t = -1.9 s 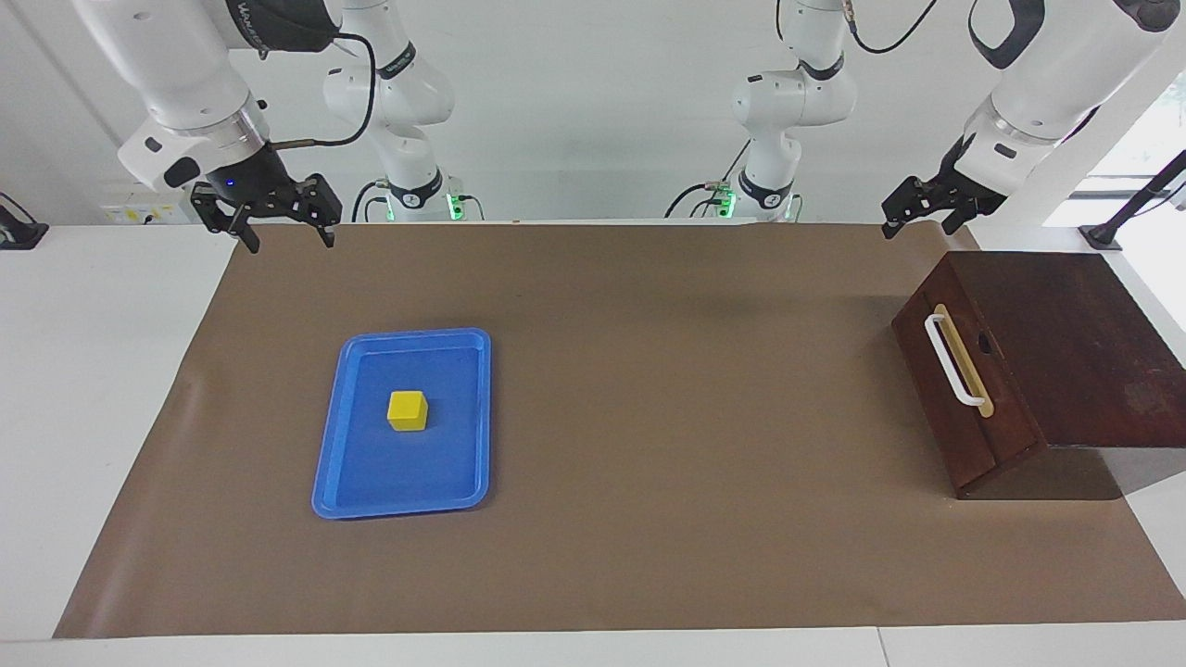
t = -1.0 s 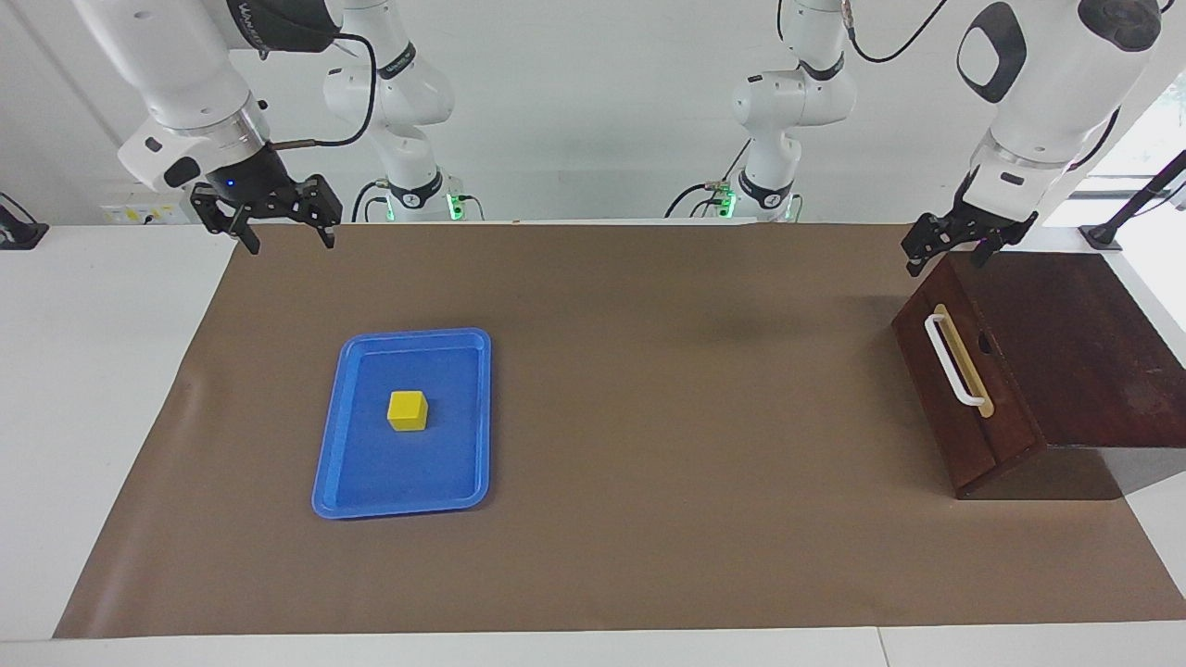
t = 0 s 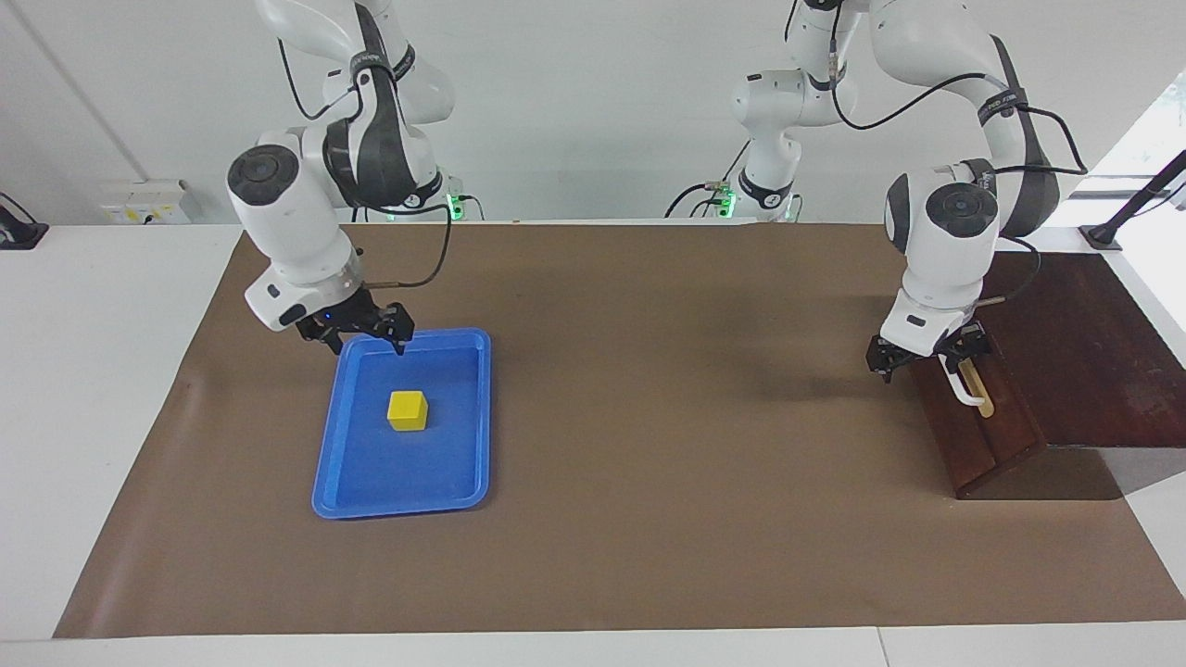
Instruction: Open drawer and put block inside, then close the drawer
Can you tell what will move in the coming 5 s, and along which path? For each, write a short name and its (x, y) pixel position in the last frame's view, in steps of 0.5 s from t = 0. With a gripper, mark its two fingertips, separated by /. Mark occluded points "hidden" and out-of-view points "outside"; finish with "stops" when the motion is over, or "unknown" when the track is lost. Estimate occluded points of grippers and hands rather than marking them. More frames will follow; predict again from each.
wooden drawer with white handle: (1014, 369) (1011, 369) (969, 370) (931, 371) stops
robot's left gripper: (893, 378)/(952, 368) (899, 380)/(957, 371) (846, 385)/(904, 380) (795, 383)/(851, 378) (803, 374)/(860, 366) (795, 360)/(848, 343) (761, 327)/(792, 295) (738, 329)/(745, 285) (738, 343)/(742, 299) stops
robot's right gripper: (355, 372)/(411, 373) (366, 391)/(419, 391) (348, 404)/(403, 385) (350, 425)/(383, 379) (363, 420)/(383, 374) (370, 413)/(384, 367) (378, 410)/(388, 365) (382, 412)/(391, 368) (382, 412)/(391, 368) (366, 423)/(382, 376) (322, 447)/(363, 402)

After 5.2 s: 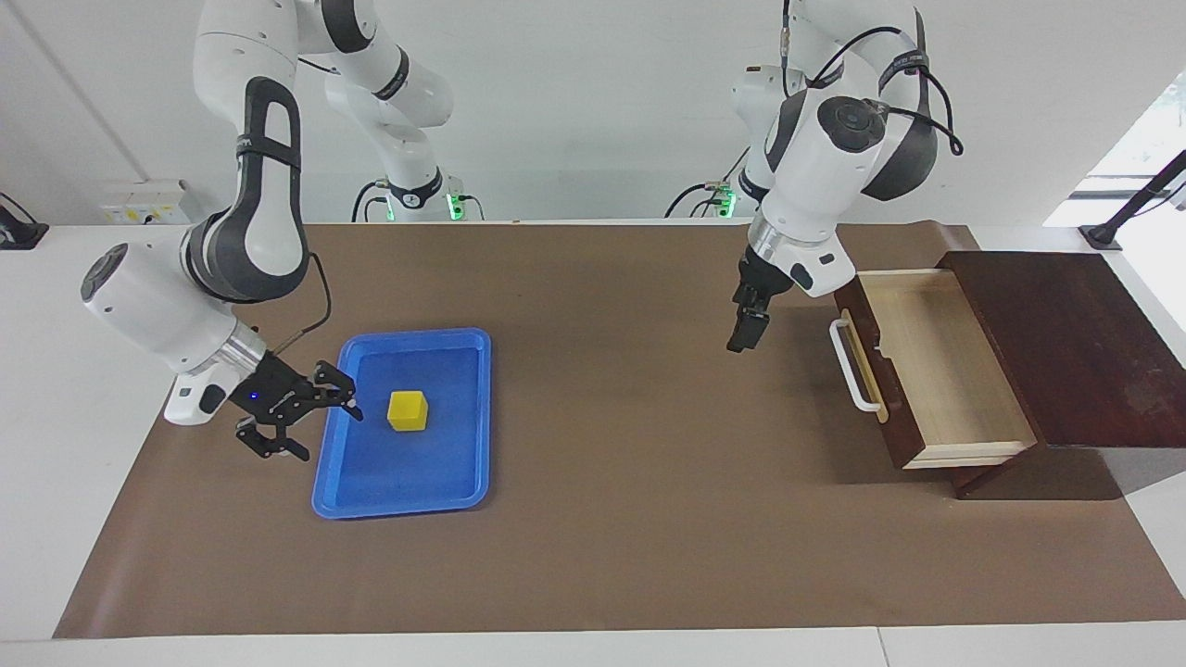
robot's right gripper: (310, 456)/(359, 418) (263, 451)/(312, 449) (272, 428)/(296, 459) (316, 407)/(315, 457) (354, 414)/(344, 468) (378, 398)/(375, 451) (379, 386)/(375, 437) (391, 380)/(387, 428) (399, 385)/(395, 431) (399, 386)/(395, 430) (401, 400)/(397, 427)

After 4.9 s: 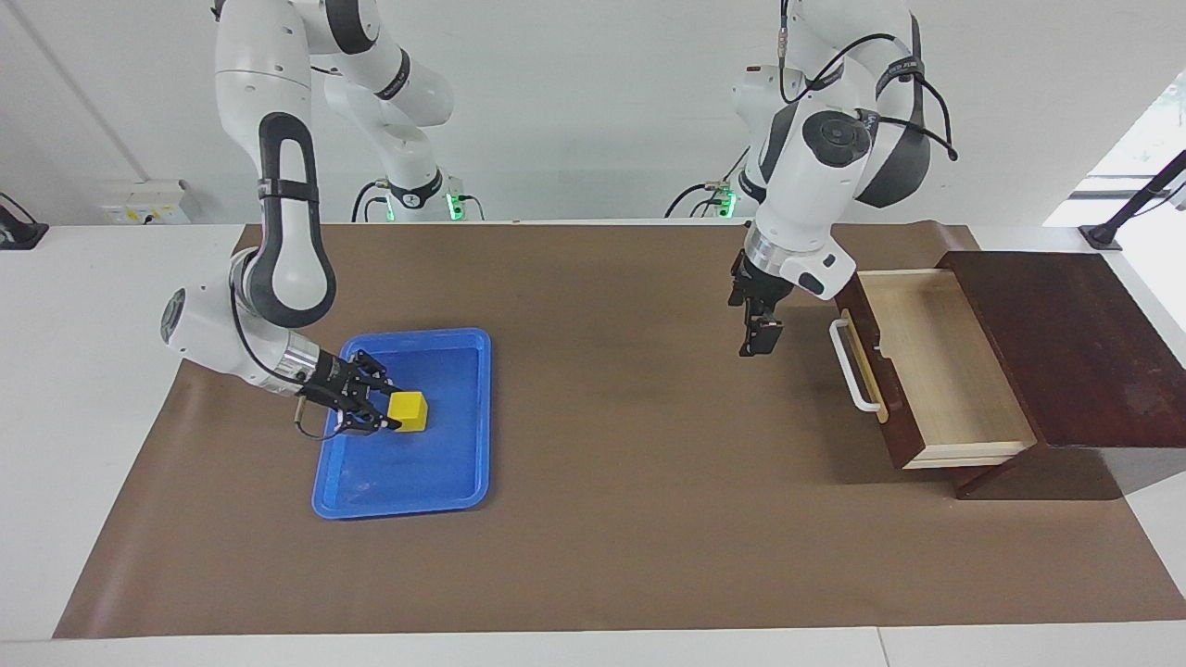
yellow block: (408, 409) (408, 415) (442, 417) (525, 401) (601, 382) (612, 378) (612, 378) (612, 376) (615, 379) (745, 334) (924, 316)
robot's left gripper: (748, 353)/(736, 307) (737, 350)/(724, 304) (724, 354)/(709, 308) (665, 367)/(652, 320) (633, 392)/(623, 345) (625, 402)/(613, 355) (625, 402)/(613, 357) (623, 398)/(616, 368) (624, 397)/(617, 369) (745, 355)/(738, 324) (979, 329)/(964, 300)
robot's right gripper: (401, 399)/(398, 425) (400, 404)/(396, 431) (458, 398)/(454, 429) (562, 383)/(563, 413) (596, 367)/(598, 397) (606, 362)/(608, 392) (605, 363)/(607, 393) (603, 362)/(606, 392) (600, 358)/(602, 398) (583, 355)/(583, 408) (507, 359)/(502, 415)

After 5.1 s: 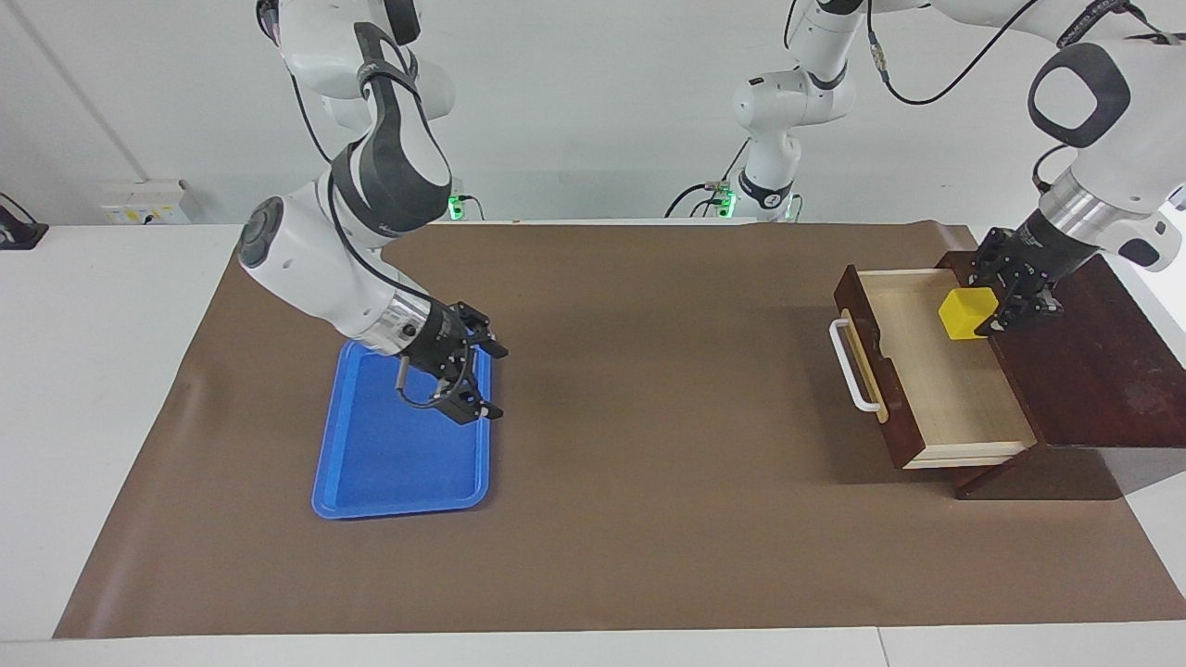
yellow block: (967, 313) (919, 341) (915, 346) (921, 346) (938, 345) hidden hidden hidden hidden hidden hidden
wooden drawer with white handle: (928, 371) (928, 371) (928, 371) (935, 370) (971, 369) (1012, 369) stops
robot's left gripper: (975, 341)/(960, 313) (926, 355)/(916, 329) (922, 350)/(903, 303) (858, 371)/(843, 324) (941, 370)/(917, 324) (976, 365)/(958, 320) (952, 337)/(964, 295) (927, 279)/(977, 260) (914, 248)/(970, 238) (904, 244)/(963, 238) (901, 243)/(959, 239)
robot's right gripper: (480, 358)/(476, 413) (342, 333)/(361, 373) (262, 297)/(314, 316) (218, 247)/(285, 253) (233, 240)/(299, 243) (237, 257)/(301, 260) (242, 251)/(310, 251) stops

